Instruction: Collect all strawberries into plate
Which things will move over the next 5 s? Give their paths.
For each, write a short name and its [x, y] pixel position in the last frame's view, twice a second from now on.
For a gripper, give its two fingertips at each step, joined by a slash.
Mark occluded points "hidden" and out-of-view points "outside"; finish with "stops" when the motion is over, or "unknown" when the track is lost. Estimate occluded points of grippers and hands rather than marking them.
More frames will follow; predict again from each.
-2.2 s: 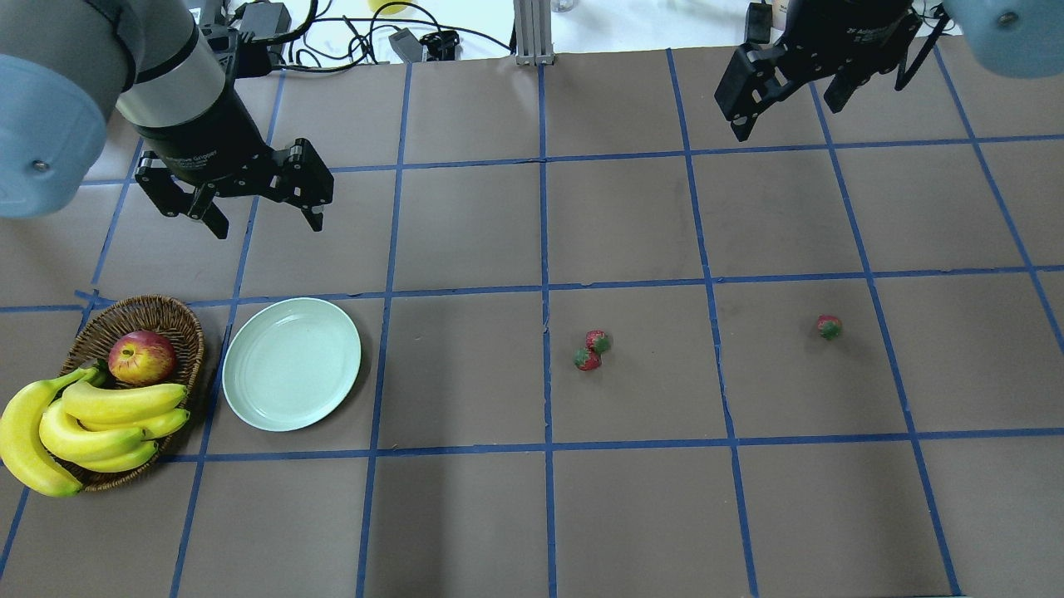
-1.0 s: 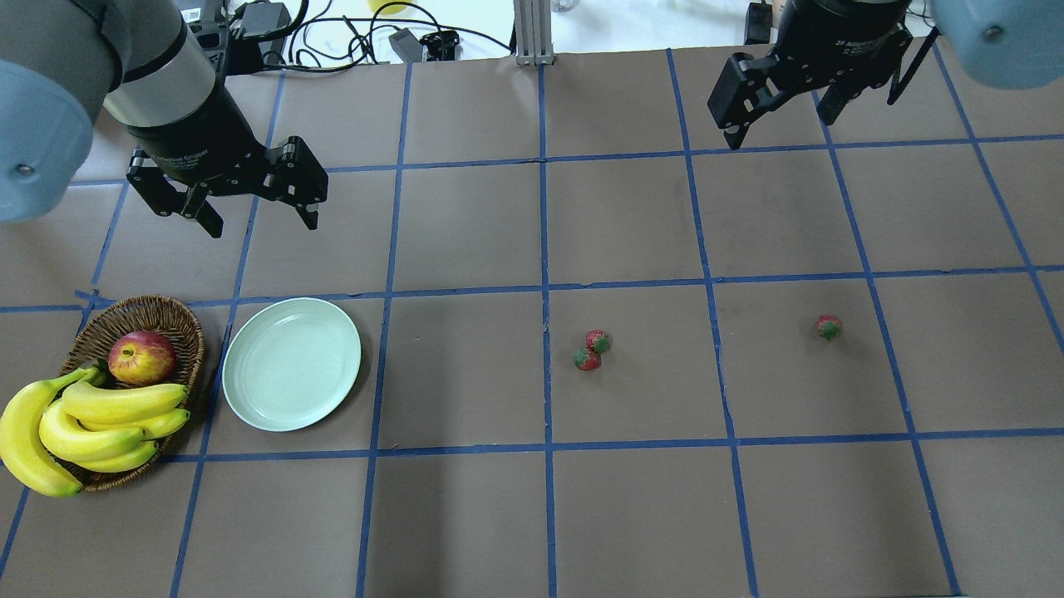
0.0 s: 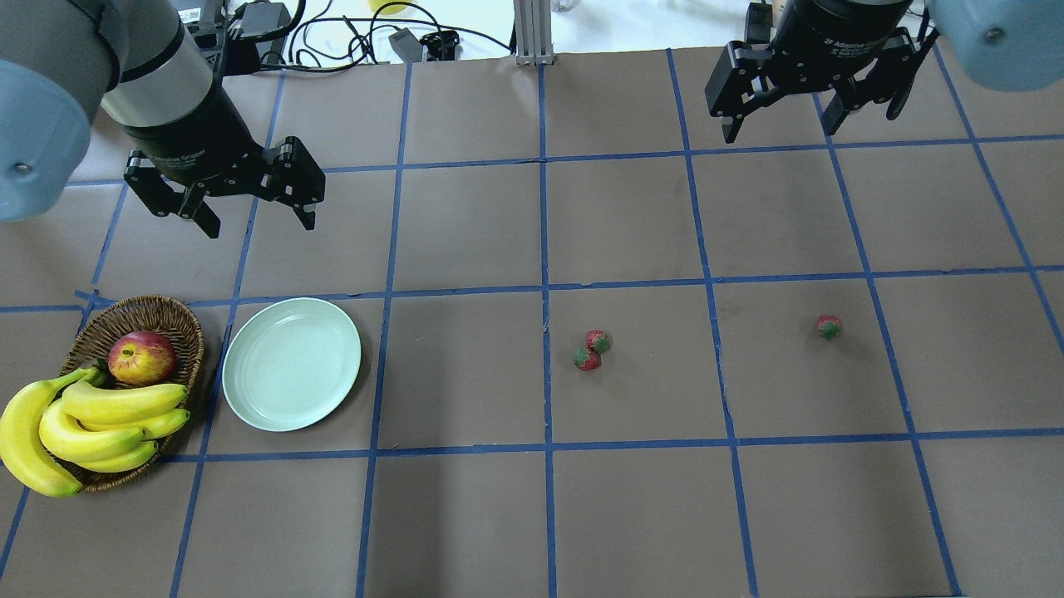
red strawberry: [597, 342] [597, 342] [597, 342] [597, 342] [597, 342] [597, 342] [567, 345] [526, 348] [486, 352] stops
robot's right gripper: [730, 135]/[822, 128] [696, 162]/[785, 163] [595, 258]/[664, 268] [567, 311]/[627, 323] [571, 329]/[629, 340] [581, 335]/[627, 344] [587, 323]/[608, 327] [512, 314]/[533, 318] [478, 346]/[498, 351] [470, 341]/[509, 348] [525, 326]/[584, 328]

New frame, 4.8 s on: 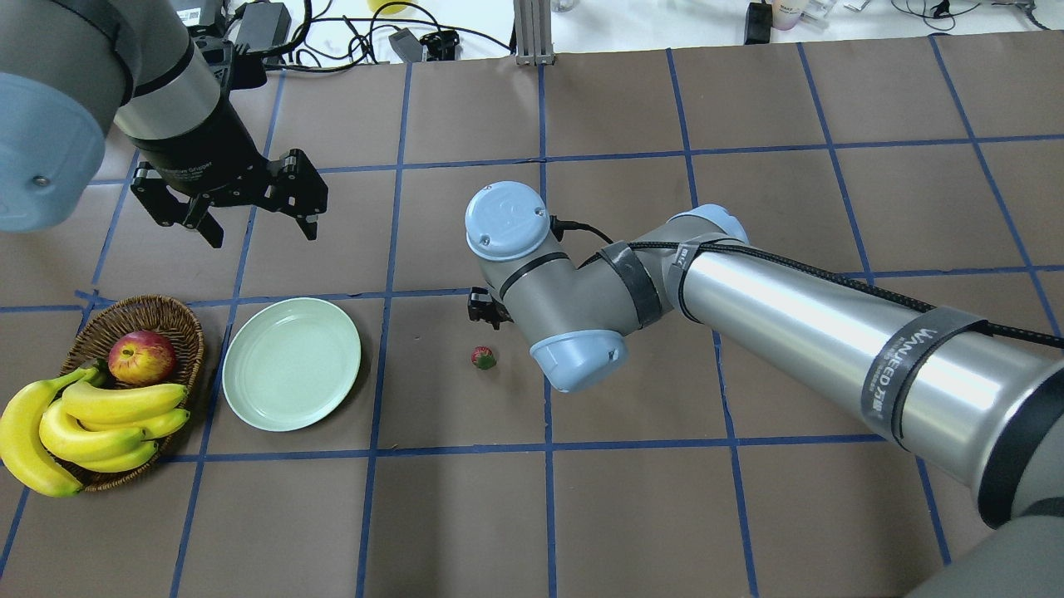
robot's right gripper: [500, 323]/[560, 328] [561, 333]/[621, 332] [577, 360]/[635, 359] [584, 366]/[611, 366] [569, 347]/[589, 349] [501, 343]/[522, 350] [444, 335]/[463, 346] [435, 344]/[454, 355] [439, 307]/[485, 331] [567, 256]/[631, 269] [729, 263]/[800, 268]

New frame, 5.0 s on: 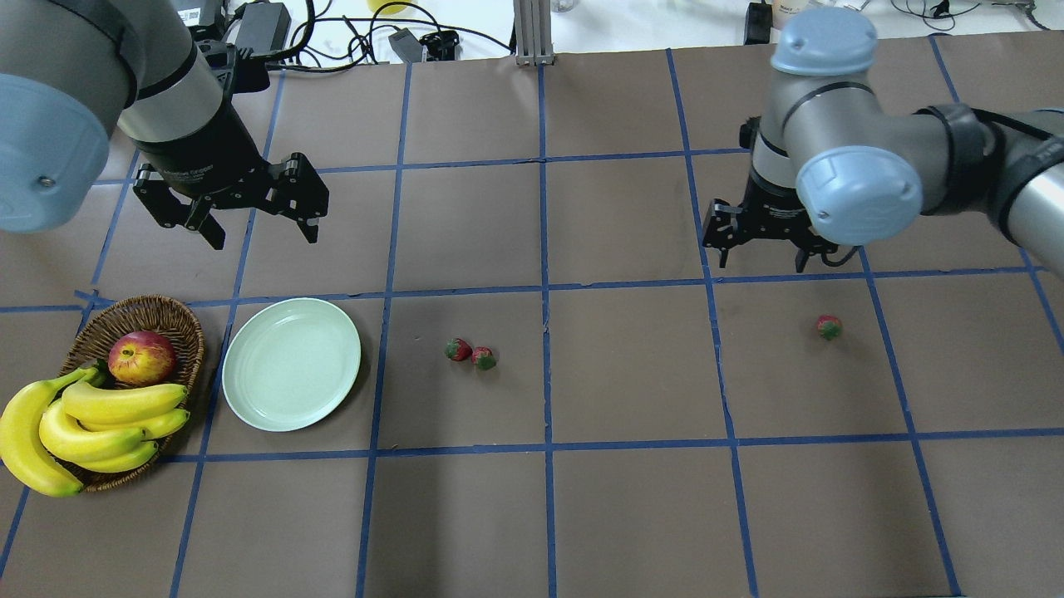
red strawberry: [828, 327] [828, 327] [828, 327] [828, 327] [828, 327] [827, 323] [771, 308] [661, 305] [569, 325] [517, 341] [520, 351]
robot's right gripper: [725, 261]/[795, 266] [787, 304]/[853, 305] [795, 320]/[858, 317] [803, 324]/[861, 317] [809, 328]/[849, 322] [816, 329]/[837, 326] [784, 305]/[806, 304] [627, 312]/[649, 315] [521, 333]/[542, 337] [509, 341]/[530, 344] [511, 352]/[534, 355]

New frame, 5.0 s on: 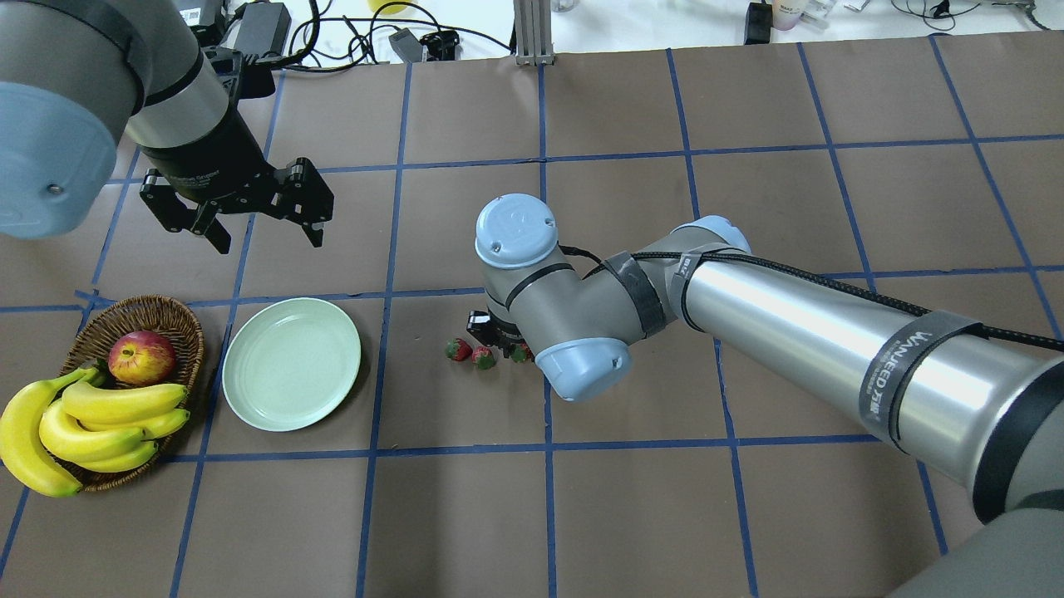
robot's left gripper: [232, 248]/[317, 241] [251, 249]/[334, 244] [280, 250]/[362, 249] [382, 282]/[457, 287] [413, 329]/[479, 340] [425, 353]/[484, 372] [438, 356]/[493, 377] [443, 353]/[495, 376] [455, 362]/[489, 378] [472, 359]/[472, 359] [458, 338]/[466, 340]
robot's right gripper: [511, 351]/[534, 354] [495, 332]/[552, 340] [591, 264]/[656, 268] [689, 183]/[767, 180] [723, 124]/[815, 114] [726, 137]/[816, 125] [726, 131]/[816, 119] stops

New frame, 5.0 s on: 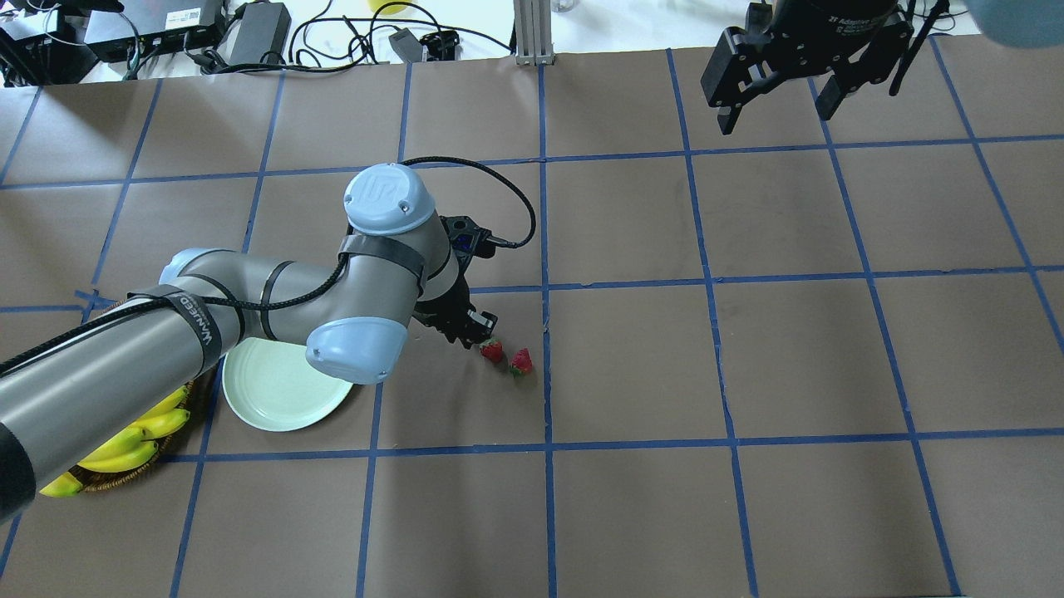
red strawberry: hidden [481, 332] [481, 332] [472, 321] [456, 300] [396, 302] [304, 322] [268, 344] [265, 363] [254, 377] [249, 380]
robot's left gripper: [460, 339]/[465, 341] [432, 324]/[484, 319] [447, 338]/[500, 314] [462, 346]/[494, 329] [464, 321]/[483, 313] [395, 295]/[417, 291] [290, 326]/[312, 326] [257, 354]/[279, 354] [237, 331]/[296, 331] [325, 309]/[386, 305] [424, 320]/[483, 320]

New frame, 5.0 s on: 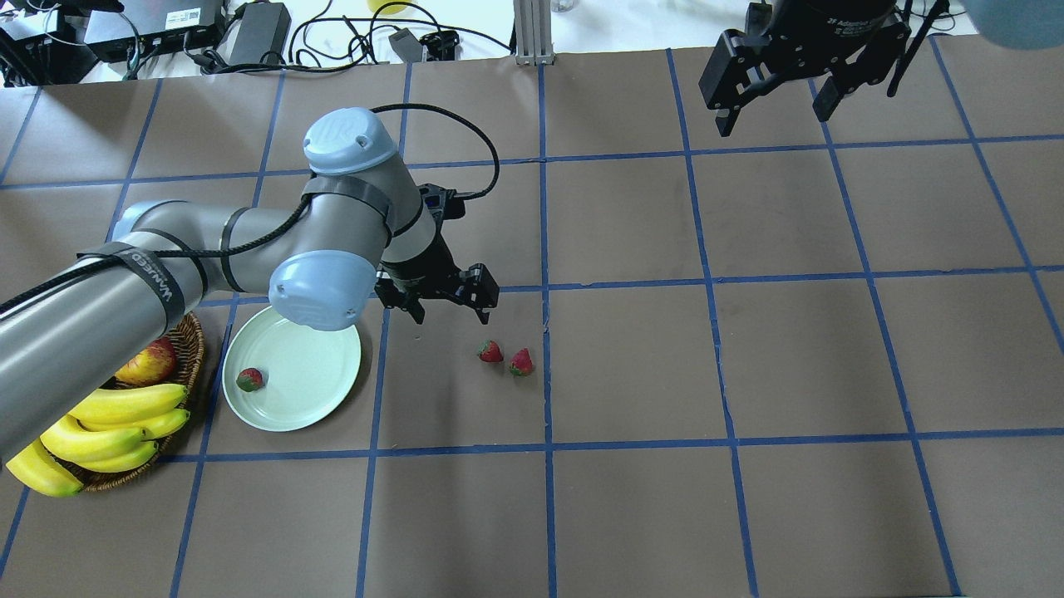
red strawberry: [490, 352] [490, 352] [490, 355] hidden [535, 357] [540, 361] [542, 362] [542, 362] [542, 362] [541, 361] [518, 331]
red strawberry: [522, 362] [522, 362] [519, 362] [532, 367] [545, 376] [555, 381] stops
robot's left gripper: [421, 319]/[481, 318] [457, 345]/[512, 348] [464, 358]/[514, 361] [481, 365]/[501, 367] [489, 359]/[490, 359] [480, 333]/[482, 333] [502, 351]/[537, 346] [505, 372]/[563, 360] [518, 376]/[566, 358] [534, 377]/[557, 367] [530, 351]/[553, 342]

